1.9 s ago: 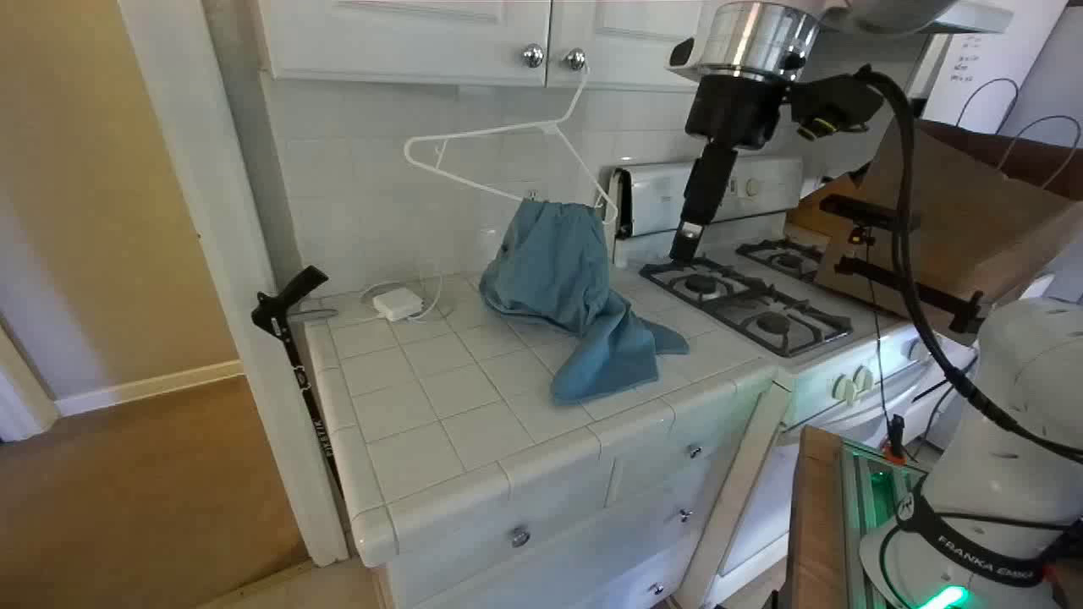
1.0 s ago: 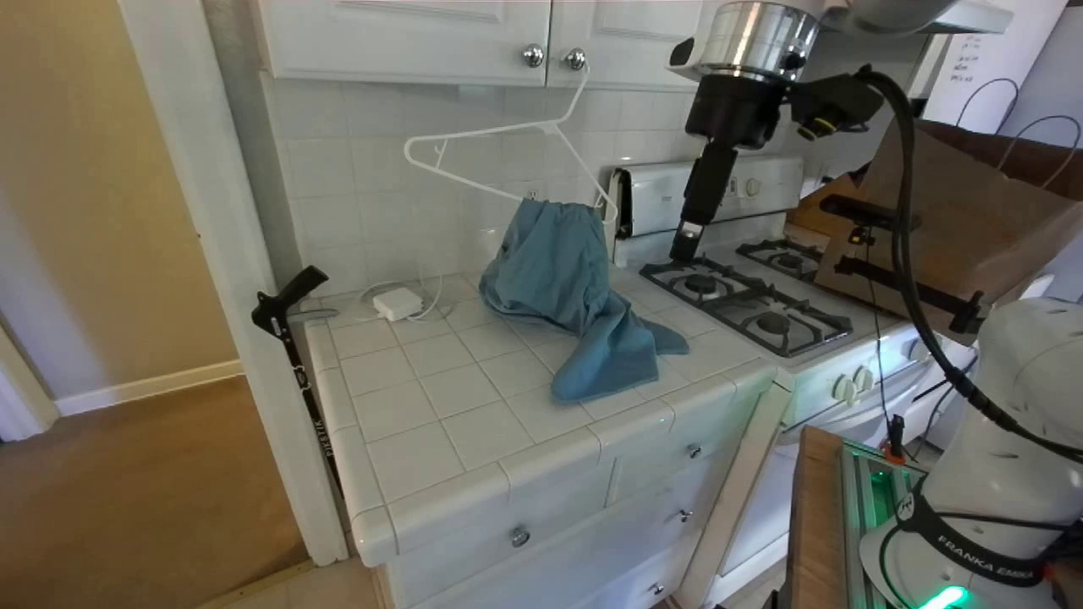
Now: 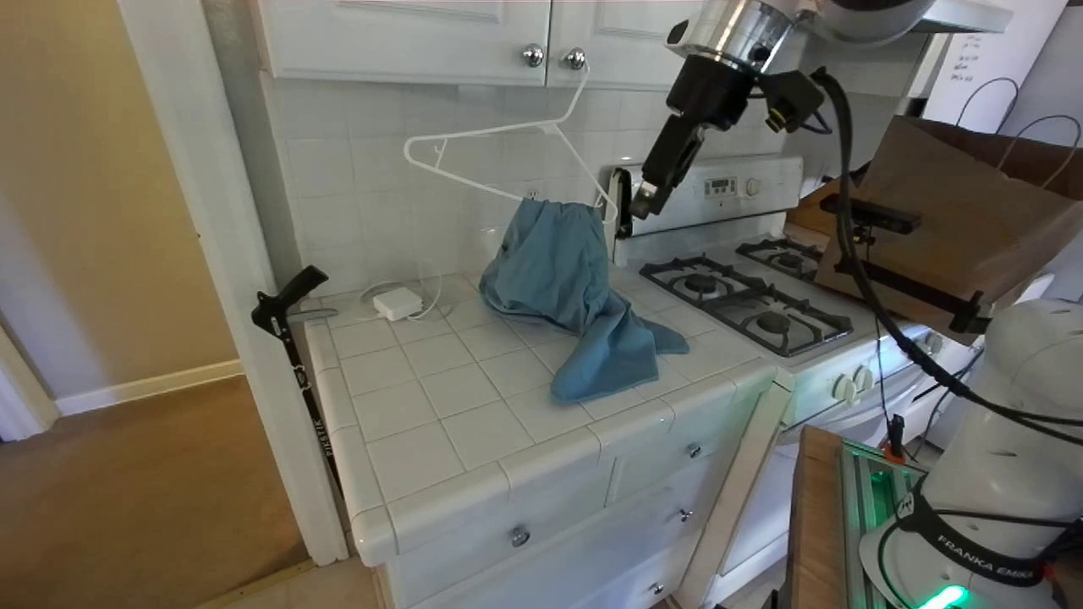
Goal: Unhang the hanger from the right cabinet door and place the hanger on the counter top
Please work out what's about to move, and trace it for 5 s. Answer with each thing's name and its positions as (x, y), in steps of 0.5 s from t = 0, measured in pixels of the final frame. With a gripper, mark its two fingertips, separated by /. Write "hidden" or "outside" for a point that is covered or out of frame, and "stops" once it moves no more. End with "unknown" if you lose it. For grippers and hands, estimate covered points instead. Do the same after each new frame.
white plastic hanger: (520, 156) (520, 156) (520, 156) (520, 156) (520, 156) (520, 156) (522, 157) (528, 159) (530, 159) (541, 150) (564, 180)
gripper: (653, 213)/(639, 217) (600, 156)/(573, 161) (591, 138)/(555, 142) (605, 126)/(563, 121) (605, 114)/(562, 105) (596, 109)/(561, 100) (581, 106)/(569, 102) (572, 103)/(569, 102) (572, 103)/(569, 102) (590, 96)/(586, 94) (600, 121)/(596, 120)

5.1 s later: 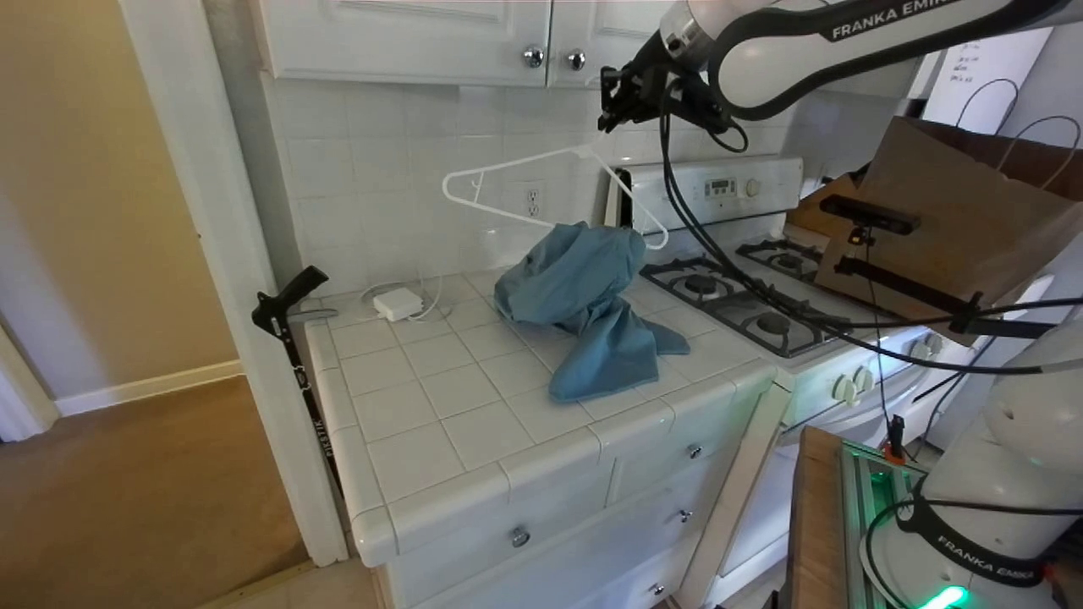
white plastic hanger: (567, 184) (603, 229) (636, 260) (662, 282) (674, 284) (685, 286) (684, 285) (665, 278) (645, 271) (648, 284) (657, 298)
blue cloth: (587, 308) (598, 324) (605, 332) (609, 337) stops
gripper: (605, 127)/(601, 125) (635, 175)/(631, 174) (678, 208)/(674, 207) (691, 239)/(688, 237) (697, 256)/(694, 255) (702, 259)/(699, 258) (719, 230)/(716, 229) (703, 215)/(699, 214) (671, 226)/(668, 224) (677, 246)/(673, 244) (679, 262)/(676, 261)

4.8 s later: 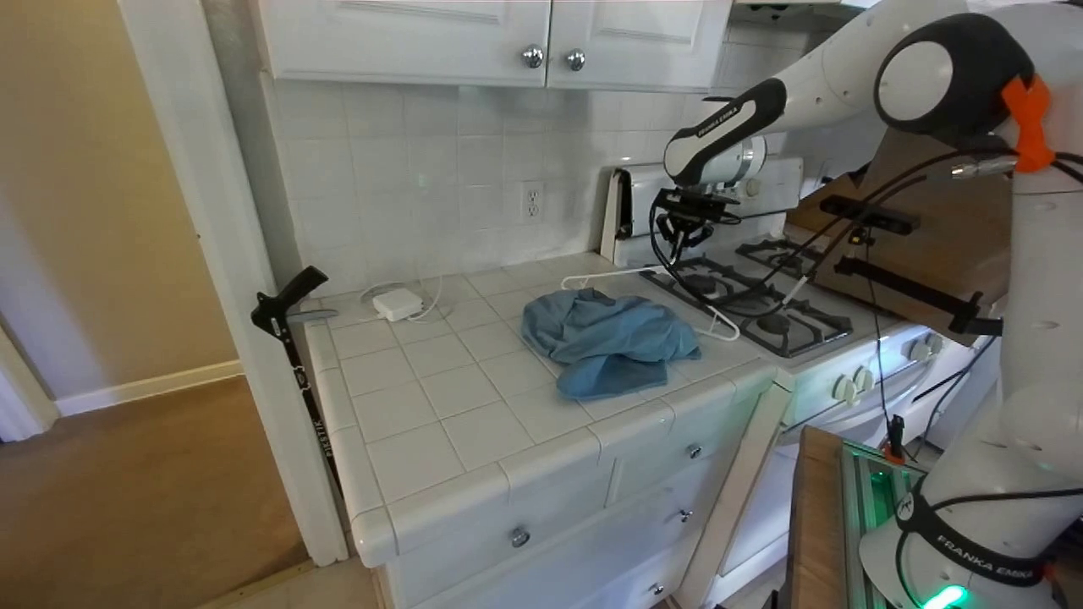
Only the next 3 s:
gripper: (678, 257)/(675, 256) (678, 268)/(674, 268) (683, 279)/(664, 278) (688, 248)/(652, 247) (697, 257)/(660, 255) (709, 212)/(670, 213) (729, 193)/(687, 195)

